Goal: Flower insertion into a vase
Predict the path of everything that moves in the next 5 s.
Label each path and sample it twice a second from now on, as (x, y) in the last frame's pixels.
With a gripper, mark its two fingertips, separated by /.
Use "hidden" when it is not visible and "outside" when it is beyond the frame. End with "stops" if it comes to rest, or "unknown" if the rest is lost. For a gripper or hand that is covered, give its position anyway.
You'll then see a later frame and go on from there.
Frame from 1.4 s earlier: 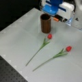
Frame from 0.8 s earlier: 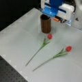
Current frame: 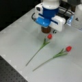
red tulip with green stem: (40, 49) (40, 49) (40, 49) (40, 49) (40, 49) (40, 50) (40, 50) (41, 49) (43, 46) (44, 38) (45, 29)
gripper: (44, 27)/(54, 33) (37, 36)/(46, 41) (36, 44)/(44, 50) (35, 47)/(43, 52) (36, 48)/(43, 54) (37, 50)/(42, 53) (40, 51)/(40, 52) (40, 51)/(41, 51) (42, 47)/(43, 47) (43, 40)/(44, 41) (44, 31)/(44, 31)

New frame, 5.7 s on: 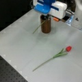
red tulip with green stem: (48, 16) (48, 8) (47, 2) hidden hidden hidden hidden hidden hidden hidden (52, 2)
gripper: (47, 19)/(48, 19) (47, 12)/(48, 12) (46, 2)/(47, 3) outside outside outside outside outside outside outside outside

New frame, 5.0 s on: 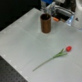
red tulip with green stem: (52, 2) (51, 3) (49, 5) (49, 6) (49, 7) (49, 9) (49, 10) (50, 10) (51, 10) stops
gripper: outside outside (50, 3)/(50, 4) (49, 6)/(49, 6) (48, 9)/(48, 10) (46, 13)/(47, 13) (44, 13)/(48, 16) (41, 13)/(50, 17) (40, 14)/(51, 19) (40, 16)/(51, 21) (44, 22)/(55, 27)

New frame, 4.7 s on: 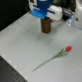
gripper: (41, 17)/(52, 22) (48, 26)/(59, 31) (52, 34)/(63, 40) (50, 41)/(61, 47) (50, 46)/(60, 52) (50, 51)/(59, 57) (48, 53)/(58, 59) (47, 54)/(57, 60) (47, 55)/(56, 61) (46, 56)/(55, 62) (49, 57)/(55, 62)

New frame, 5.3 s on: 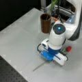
red tulip with green stem: (53, 58) (53, 58) (56, 54) (58, 45) (58, 36) (59, 26) (59, 15) (59, 11) (58, 9) (57, 8) (57, 7)
gripper: (50, 59)/(53, 60) (51, 59)/(52, 59) (55, 55)/(55, 55) (57, 46)/(57, 46) (56, 39)/(57, 39) (57, 28)/(58, 28) (58, 17)/(59, 17) (59, 14)/(59, 14) (57, 11)/(57, 11) (56, 10)/(57, 10) (56, 9)/(57, 9)

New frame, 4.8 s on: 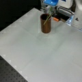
red tulip with green stem: (51, 10) (51, 10) (51, 10) (51, 10) (50, 10) (50, 10) (50, 10) (49, 9) stops
red tulip with green stem: (57, 7) (57, 7) (57, 7) (56, 6) (53, 4) (52, 3) (51, 2) (52, 1) (54, 1) (53, 2) (51, 2)
gripper: (56, 9)/(57, 9) (57, 9)/(57, 9) (56, 9)/(57, 9) (56, 9)/(57, 9) (52, 7)/(53, 7) (50, 5)/(50, 5) (49, 3)/(50, 3) (52, 2)/(52, 2) (56, 1)/(56, 1) (55, 2)/(55, 2) outside/(53, 0)

